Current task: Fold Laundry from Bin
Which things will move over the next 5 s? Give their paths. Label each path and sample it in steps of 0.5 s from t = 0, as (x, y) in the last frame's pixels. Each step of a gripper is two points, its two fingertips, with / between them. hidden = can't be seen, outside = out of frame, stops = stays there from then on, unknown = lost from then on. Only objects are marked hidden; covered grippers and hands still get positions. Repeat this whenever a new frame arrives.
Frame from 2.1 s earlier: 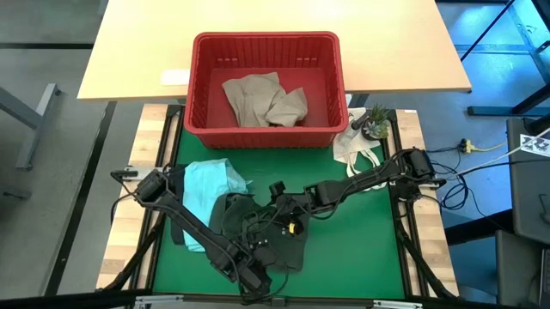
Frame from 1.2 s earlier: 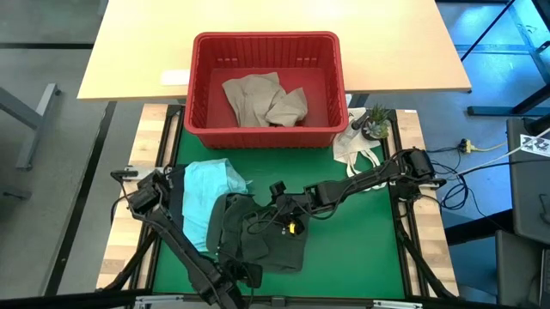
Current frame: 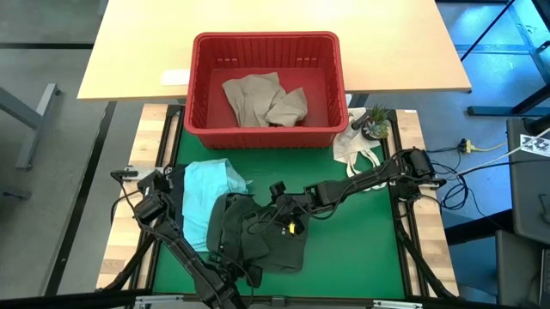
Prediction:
robot's left gripper: (241, 257)/(250, 260) (249, 257)/(257, 261) (252, 257)/(256, 259) (254, 258)/(255, 258) (254, 258)/(255, 258) (255, 258)/(255, 258) (252, 255)/(252, 255) (239, 250)/(239, 250) (234, 251)/(235, 251) (229, 250)/(235, 254) (223, 254)/(231, 259)
robot's right gripper: (274, 218)/(268, 205) (274, 218)/(268, 205) (274, 215)/(268, 202) (272, 212)/(266, 199) (271, 211)/(265, 201) (271, 214)/(267, 208) (267, 203)/(267, 202) (253, 196)/(253, 196) (246, 201)/(246, 200) (246, 206)/(242, 198) (247, 195)/(243, 182)

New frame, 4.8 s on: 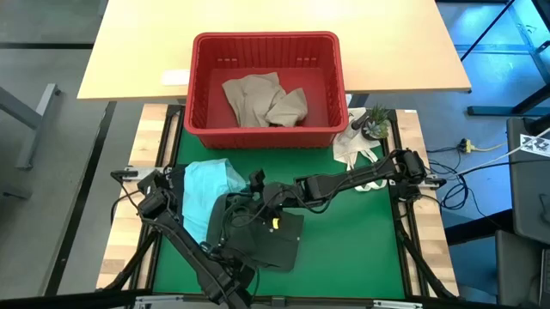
robot's left gripper: (222, 254)/(231, 259) (229, 247)/(237, 253) (243, 233)/(251, 239) (256, 242)/(262, 251) (258, 247)/(262, 257) (261, 248)/(263, 257) (261, 243)/(261, 252) (254, 245)/(255, 252) (245, 242)/(245, 242) (235, 250)/(235, 250) (235, 249)/(235, 249)
robot's right gripper: (245, 203)/(241, 190) (261, 195)/(257, 183) (294, 223)/(289, 211) (289, 235)/(287, 222) stops

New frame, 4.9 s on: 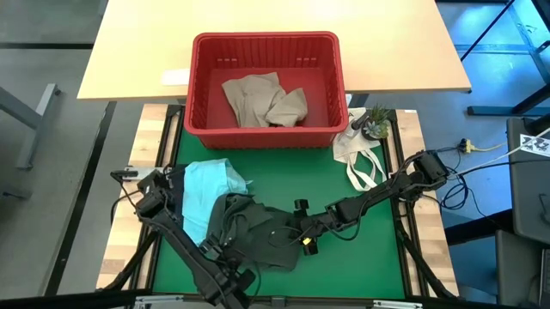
robot's left gripper: (233, 251)/(234, 251) (233, 246)/(233, 246) (206, 244)/(206, 244) (196, 243)/(203, 251) (210, 225)/(218, 232) (229, 230)/(236, 238) (242, 251)/(248, 260) (231, 227)/(235, 232) (229, 213)/(232, 216) (255, 209)/(258, 213) (272, 213)/(274, 218)

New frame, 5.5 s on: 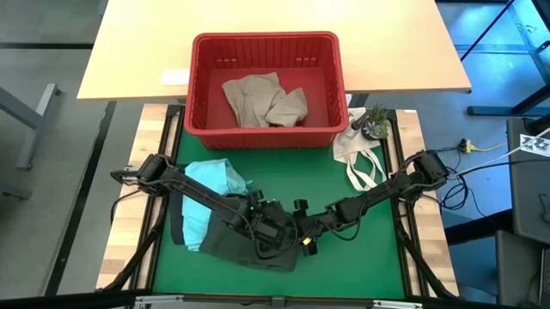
robot's left gripper: (272, 212)/(275, 222) (263, 208)/(267, 215) (265, 204)/(265, 204) (239, 215)/(239, 215) (238, 210)/(244, 217) (258, 199)/(265, 209) (273, 190)/(279, 200) (266, 192)/(273, 200) (256, 202)/(263, 209) (258, 205)/(258, 205) (243, 201)/(243, 201)

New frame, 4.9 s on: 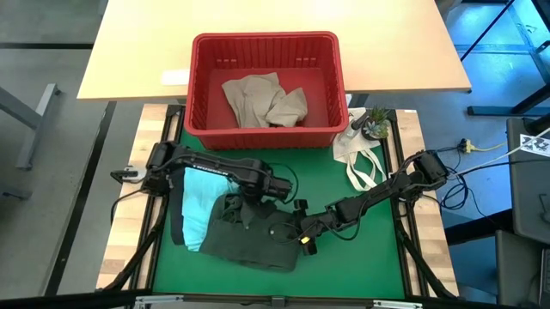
robot's left gripper: (248, 199)/(248, 199) (238, 214)/(238, 214) (232, 215)/(232, 215) (213, 202)/(214, 203) (206, 199)/(212, 205) (226, 194)/(233, 200) (232, 221)/(238, 228) (220, 214)/(224, 219) (218, 215)/(221, 219) (224, 236)/(227, 241) (222, 255)/(227, 258)

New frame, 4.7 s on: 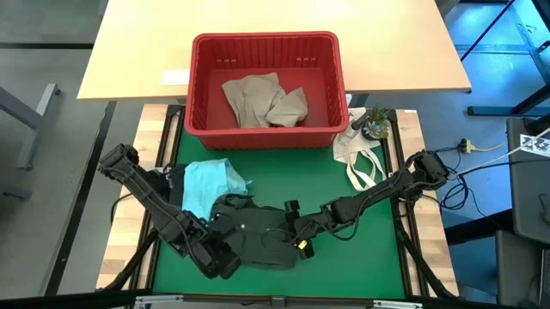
robot's left gripper: (227, 249)/(230, 253) (220, 251)/(227, 256) (227, 239)/(236, 244) (229, 236)/(238, 240) (231, 233)/(240, 238) (232, 232)/(241, 236) (220, 254)/(230, 256) (214, 269)/(225, 270) (211, 255)/(221, 257) (218, 256)/(228, 259) (225, 250)/(234, 253)

